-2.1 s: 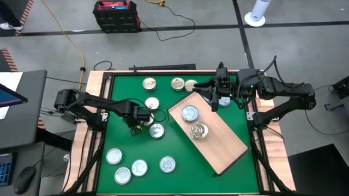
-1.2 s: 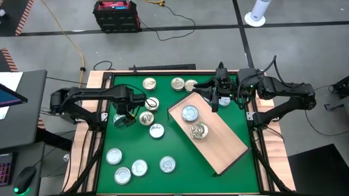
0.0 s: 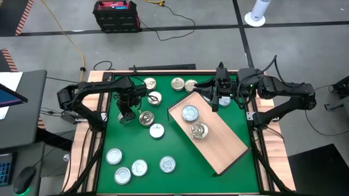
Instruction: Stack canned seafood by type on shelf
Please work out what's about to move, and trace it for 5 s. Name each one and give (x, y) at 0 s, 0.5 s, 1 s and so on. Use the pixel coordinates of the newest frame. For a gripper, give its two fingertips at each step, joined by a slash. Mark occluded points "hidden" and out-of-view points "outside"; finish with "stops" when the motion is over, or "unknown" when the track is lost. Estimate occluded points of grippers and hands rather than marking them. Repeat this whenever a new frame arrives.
silver can: (125, 117) (146, 115) (167, 113) (182, 113) (188, 115) (194, 117) (193, 116) (192, 116) (192, 116) (193, 107) (195, 104)
robot's left gripper: (121, 114)/(123, 117) (135, 109)/(137, 112) (164, 106)/(165, 108) (179, 114)/(181, 115) (188, 117)/(189, 116) (187, 117)/(188, 118) (188, 115)/(188, 116) (186, 113)/(187, 115) (186, 114)/(187, 115) (187, 106)/(189, 107) (189, 104)/(190, 106)
robot's right gripper: (194, 89)/(194, 85) (196, 84)/(197, 80) (198, 89)/(199, 85) (203, 91)/(205, 88) (208, 101)/(209, 98) (207, 122)/(206, 114) (199, 119)/(199, 111) (193, 111)/(197, 107) (201, 115)/(203, 110) (199, 107)/(199, 100) (194, 106)/(194, 102)

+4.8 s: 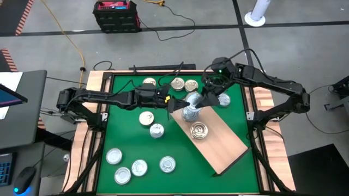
silver can: (194, 102) (195, 107) (219, 130) (220, 137) (221, 144) (220, 143) stops
robot's left gripper: (188, 103)/(190, 105) (189, 106)/(190, 109) (182, 97)/(184, 104) (171, 118)/(172, 128) (144, 133)/(146, 139) (141, 128)/(145, 134) (137, 114)/(143, 117) (141, 113)/(145, 115) (142, 114)/(143, 114) (132, 114)/(132, 114) (136, 100)/(137, 101)
robot's right gripper: (195, 107)/(194, 101) (195, 107)/(195, 105) (217, 130)/(217, 129) (219, 142)/(220, 139) (219, 144)/(221, 140) (223, 140)/(226, 136) (221, 131)/(225, 128) (210, 106)/(211, 103) (208, 100)/(209, 97) (208, 99)/(209, 96) (207, 91)/(208, 87)

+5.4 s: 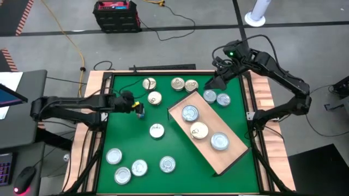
gold pull-tab can: (140, 112) (140, 111) (140, 110) (139, 109) (138, 108) (138, 106) (137, 105) (136, 104) (136, 103) (136, 103) (144, 103)
robot's left gripper: (136, 106)/(143, 107) (134, 108)/(142, 109) (137, 111)/(146, 110) (132, 111)/(141, 110) (131, 113)/(142, 112) (129, 114)/(141, 112) (133, 114)/(145, 113) (134, 110)/(146, 107) (132, 108)/(143, 106) (134, 105)/(140, 104) (140, 104)/(145, 108)
robot's right gripper: (203, 88)/(205, 85) (201, 89)/(203, 86) (200, 88)/(201, 84) (200, 85)/(201, 81) (200, 85)/(201, 81) (200, 85)/(200, 81) (199, 83)/(199, 79) (199, 83)/(199, 79) (199, 83)/(199, 78) (199, 82)/(199, 78) (198, 78)/(199, 74)

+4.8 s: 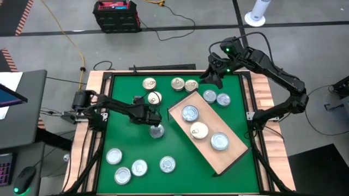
gold pull-tab can: (138, 102) (152, 103) (166, 112) (180, 120) (192, 126) (196, 127) (200, 128) stops
robot's left gripper: (135, 105)/(141, 106) (148, 103)/(150, 110) (160, 106)/(158, 112) (178, 116)/(176, 121) (189, 125)/(186, 128) (193, 124)/(190, 127) (201, 126)/(198, 129) (199, 125)/(195, 128) (200, 124)/(194, 128) (198, 125)/(192, 130) (196, 124)/(190, 130)
robot's right gripper: (199, 82)/(199, 78) (198, 73)/(200, 71) (196, 84)/(199, 84) (204, 91)/(208, 91) (214, 91)/(218, 90) (214, 98)/(217, 97) (219, 98)/(222, 97) stops

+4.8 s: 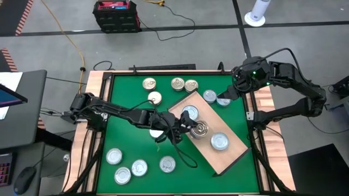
silver can with red label: (140, 168) (140, 168) (140, 168) (140, 168) (140, 168) (140, 168) (140, 168) (140, 168) (144, 163) (148, 157) (149, 155)
robot's left gripper: (197, 125)/(191, 131) (197, 124)/(190, 130) (195, 122)/(189, 129) (188, 123)/(182, 131) (165, 104)/(165, 114) (136, 149)/(135, 156) (136, 154)/(137, 159) (138, 159)/(139, 163) (138, 156)/(138, 156) (131, 134)/(131, 134) (144, 136)/(144, 137)
robot's right gripper: (218, 97)/(221, 96) (218, 97)/(221, 95) (217, 96)/(220, 94) (216, 95)/(219, 93) (216, 93)/(218, 90) (216, 93)/(218, 90) (215, 90)/(218, 87) (215, 89)/(218, 86) stops

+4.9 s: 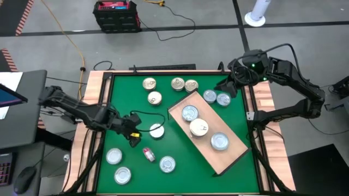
silver can with red label: (149, 155) (149, 155) (150, 155) (150, 155) (149, 149) (179, 113) (184, 111) (188, 109) stops
robot's left gripper: (142, 135)/(142, 135) (150, 141)/(147, 151) (153, 147)/(144, 155) (151, 151)/(145, 155) (151, 146)/(147, 150) (176, 111)/(175, 116) (184, 104)/(182, 108) (186, 107)/(183, 110) (187, 109)/(184, 113) (187, 105)/(183, 113) (186, 102)/(182, 110)
robot's right gripper: (214, 88)/(216, 85) (214, 87)/(216, 83) (214, 87)/(216, 83) (214, 87)/(217, 83) (214, 87)/(217, 83) (213, 84)/(216, 80) (212, 82)/(215, 78) stops

